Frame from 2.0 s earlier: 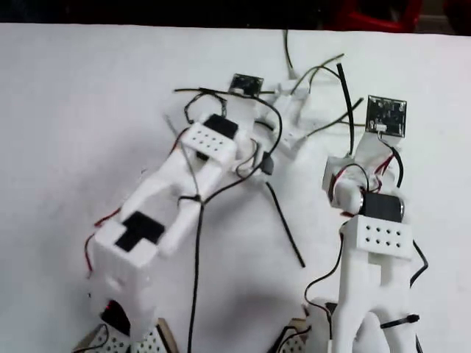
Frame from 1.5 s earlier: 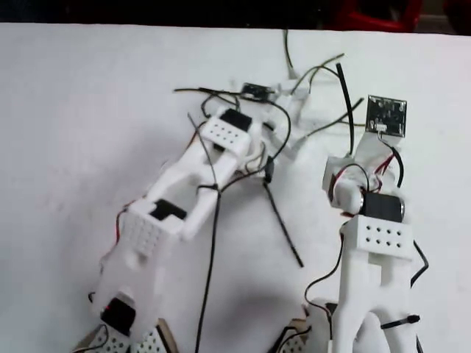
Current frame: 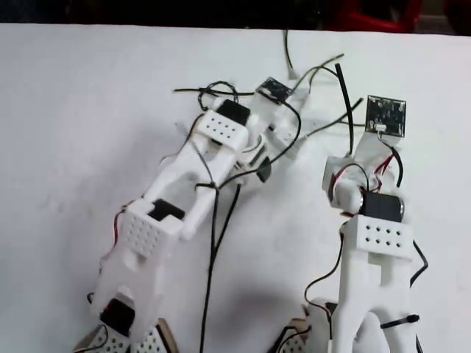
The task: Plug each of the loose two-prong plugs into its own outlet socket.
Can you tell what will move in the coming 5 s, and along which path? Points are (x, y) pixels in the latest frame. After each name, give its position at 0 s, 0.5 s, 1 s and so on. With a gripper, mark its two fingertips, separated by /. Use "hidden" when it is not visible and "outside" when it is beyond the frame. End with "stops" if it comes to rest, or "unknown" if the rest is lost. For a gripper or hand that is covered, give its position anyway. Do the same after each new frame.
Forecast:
white socket with black cord: (244, 165) (222, 163) (206, 162) (201, 163) (207, 171) (226, 188) stops
white plug with black cord: (347, 167) (347, 167) (347, 167) (347, 167) (347, 167) (347, 167) (347, 167) (339, 168) (299, 171) (253, 176) (243, 173)
left gripper: (263, 179)/(235, 163) (227, 156)/(204, 144) (209, 156)/(188, 144) (214, 176)/(191, 158) (217, 183)/(200, 161) (231, 201)/(220, 176) (240, 151)/(229, 138) (219, 128)/(208, 119) (147, 149)/(132, 145) (109, 193)/(93, 191) (110, 209)/(96, 207)
right gripper: (336, 167)/(358, 169) (336, 167)/(358, 169) (336, 167)/(358, 169) (336, 167)/(358, 169) (336, 167)/(358, 169) (336, 167)/(358, 169) (336, 167)/(358, 169) (329, 168)/(350, 169) (288, 173)/(310, 170) (243, 178)/(263, 170) (231, 175)/(252, 166)

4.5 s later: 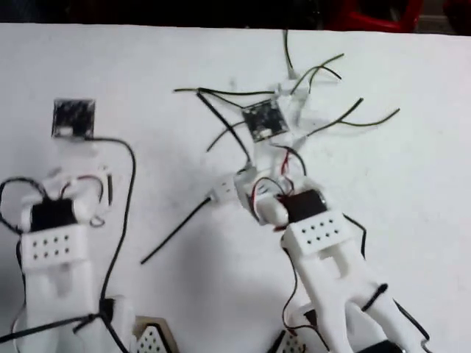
white socket with black cord: (228, 189) (228, 189) (228, 189) (228, 189) (228, 188) (229, 189) (229, 190) (230, 191) (228, 189) (228, 189) (230, 199)
white plug with black cord: (253, 176) (243, 173) (244, 176) (245, 176) (245, 176) (247, 179) (248, 182) (249, 183) (247, 180) (243, 174) (239, 180)
left gripper: (109, 193)/(93, 191) (110, 209)/(96, 207) stops
right gripper: (243, 178)/(263, 170) (231, 175)/(252, 166) (233, 175)/(253, 167) (235, 177)/(254, 169) (234, 177)/(254, 169) (236, 181)/(256, 173) (238, 185)/(258, 177) (239, 186)/(259, 178) (236, 184)/(256, 175) (233, 179)/(252, 171) (229, 186)/(249, 177)

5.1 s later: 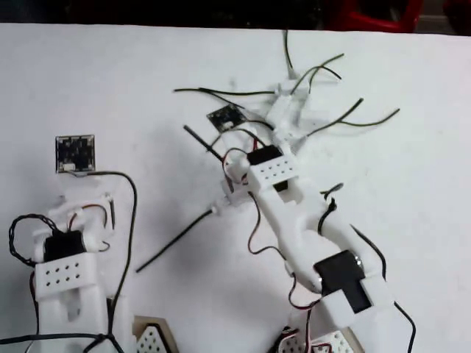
white socket with black cord: (230, 201) (231, 204) (233, 209) (234, 212) (243, 187) (260, 145) (259, 147) stops
white plug with black cord: (238, 182) (239, 184) (240, 187) (241, 192) (252, 170) (271, 130) (271, 135) (271, 139) stops
left gripper: (111, 211)/(96, 210) (111, 211)/(96, 210) (111, 211)/(96, 210) (111, 211)/(96, 210) (111, 211)/(96, 210) (111, 211)/(96, 210) (112, 211)/(97, 210) (114, 212)/(99, 211) (123, 215)/(109, 213) (139, 216)/(125, 215) (144, 226)/(131, 224)
right gripper: (229, 188)/(249, 179) (229, 189)/(249, 180) (230, 191)/(250, 183) (231, 196)/(251, 187) (243, 174)/(263, 166) (261, 133)/(281, 127) (272, 165)/(296, 157) (283, 196)/(309, 188) (285, 223)/(307, 217) (284, 241)/(300, 237) (289, 246)/(304, 243)

